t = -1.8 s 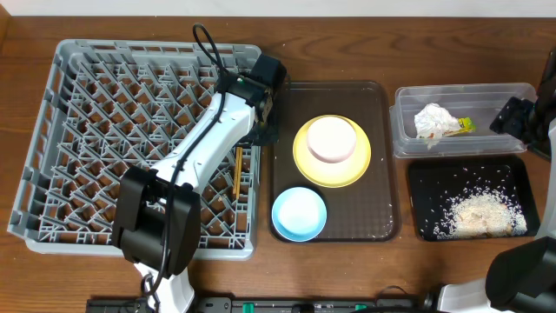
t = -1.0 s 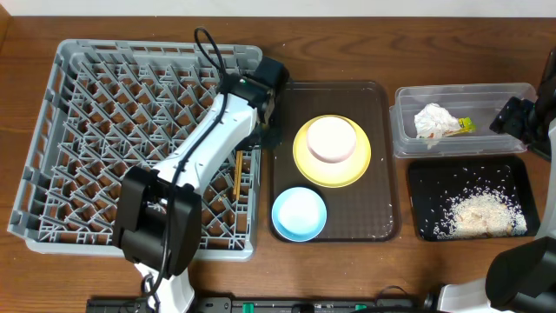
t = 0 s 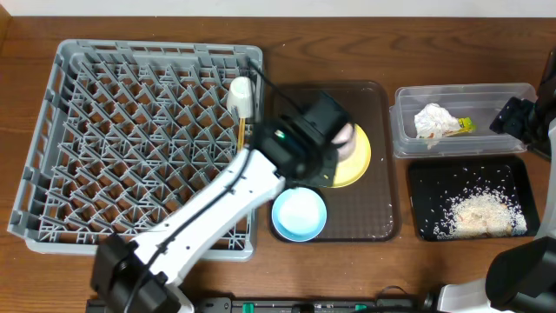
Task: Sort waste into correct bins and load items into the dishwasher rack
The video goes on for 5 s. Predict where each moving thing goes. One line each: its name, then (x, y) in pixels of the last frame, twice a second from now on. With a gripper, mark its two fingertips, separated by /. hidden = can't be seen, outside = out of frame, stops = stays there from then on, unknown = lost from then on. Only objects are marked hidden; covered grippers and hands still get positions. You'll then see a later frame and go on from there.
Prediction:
light blue bowl: (299, 214) (299, 214) (299, 214) (297, 214) (294, 214) (296, 215) (285, 180) (270, 136) (258, 101) (254, 102) (250, 103)
robot's left gripper: (316, 169)/(317, 169) (327, 198)/(336, 201) (323, 207)/(331, 210) (315, 215)/(323, 218) (318, 222)/(324, 224) (321, 226)/(322, 226) (331, 204)/(332, 204) (315, 120)/(316, 120) (253, 88)/(253, 88) (250, 92)/(250, 91) (248, 94)/(248, 92)

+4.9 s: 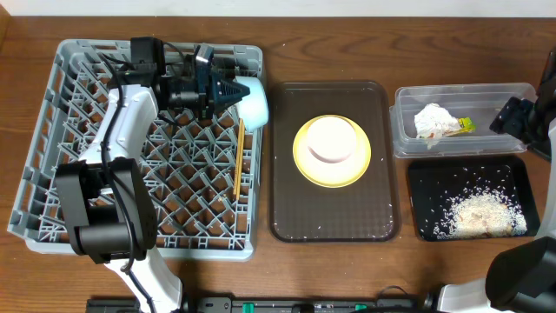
light blue bowl: (251, 103) (245, 103) (241, 103) (239, 104) (236, 105) (229, 106) (228, 108) (223, 118) (217, 129) (211, 141) (210, 141)
grey dishwasher rack: (142, 150) (142, 150) (142, 150) (142, 150) (139, 150) (131, 153) stops
white cup: hidden hidden (241, 96) (241, 96) (238, 97) (230, 99) stops
wooden chopsticks: (239, 156) (239, 156) (239, 156) (239, 156) (236, 156) (228, 158) stops
robot's left gripper: (249, 93)/(249, 92) (244, 102)/(245, 101) (244, 112)/(244, 111) (244, 112)/(244, 111) (238, 114)/(238, 114) (233, 113)/(233, 113) (235, 111)/(235, 110) (233, 118)/(234, 118) (207, 149)/(219, 146) (178, 171)/(202, 164) (195, 155)/(210, 152)

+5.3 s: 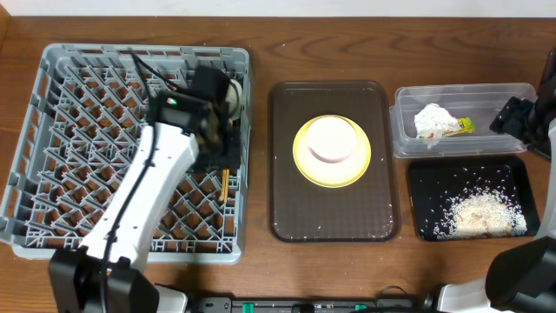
light blue bowl: (209, 141) (209, 141) (209, 141) (208, 141) (208, 141) (227, 142) stops
grey dishwasher rack: (131, 153) (131, 153) (131, 154) (131, 154) (132, 154) (151, 152) stops
white cup: (228, 99) (229, 99) (229, 99) (229, 98) (230, 97) (250, 101) stops
wooden chopsticks: (227, 158) (228, 158) (229, 158) (229, 158) (230, 158) (248, 161) stops
robot's left gripper: (217, 162)/(235, 161) (232, 173)/(247, 172) (238, 171)/(245, 171) (242, 170)/(249, 170) (245, 169)/(248, 169) (261, 172)/(268, 172) (249, 163)/(264, 166) (277, 140)/(289, 140) (325, 146)/(336, 148) (328, 156)/(337, 158) (319, 156)/(326, 158)

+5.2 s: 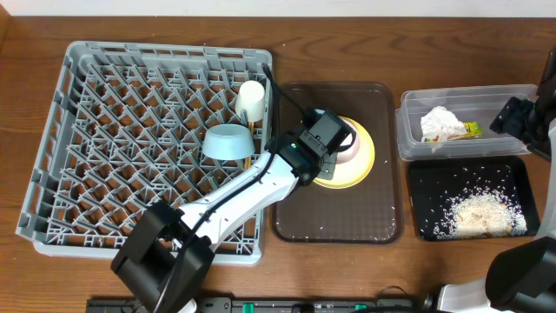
pale pink bowl: (335, 141) (326, 151) (316, 161) stops
yellow plate: (335, 152) (324, 163) (314, 175) stops
robot's left gripper: (314, 157)/(316, 157) (310, 172)/(312, 173) (286, 194)/(291, 196) (299, 158)/(316, 160) (323, 159)/(339, 163) (323, 165)/(338, 169) (334, 158)/(348, 165) (331, 169)/(344, 176) (331, 171)/(342, 176) (330, 174)/(339, 179) (331, 174)/(332, 175)

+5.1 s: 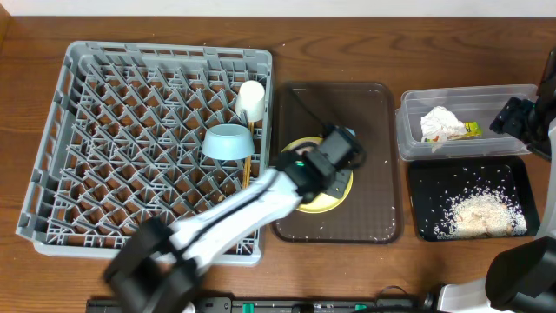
light blue bowl: (228, 142) (228, 142) (228, 142) (223, 140) (219, 140) stops
pale pink bowl: (313, 163) (267, 176) (249, 181) (238, 182) (232, 183) (226, 183) (224, 182) (230, 182) (231, 182) stops
robot's left gripper: (332, 172)/(333, 173) (283, 166)/(284, 165) (252, 169)/(252, 169) (233, 167)/(233, 166) (224, 175)/(228, 167) (207, 170)/(218, 157) (174, 170)/(193, 154) (181, 171)/(202, 158) (215, 171)/(230, 164) (225, 163)/(230, 161) (221, 153)/(225, 149)

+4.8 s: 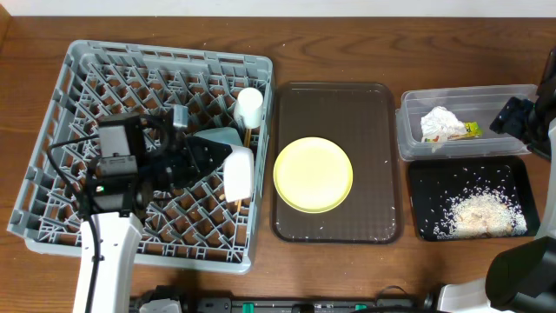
pale pink bowl: (238, 173) (227, 189) (218, 202) stops
yellow plate: (313, 175) (313, 175) (313, 175) (313, 175) (313, 175) (314, 175) (318, 179) (319, 180) (329, 180) (333, 180) (340, 187)
robot's left gripper: (227, 151)/(230, 149) (212, 172)/(219, 162) (218, 185)/(231, 177) (290, 173)/(306, 175) (301, 187)/(317, 190) (331, 201)/(345, 205) (325, 187)/(342, 191) (280, 180)/(297, 182) (288, 187)/(304, 189) (292, 185)/(307, 187) (302, 181)/(303, 181)

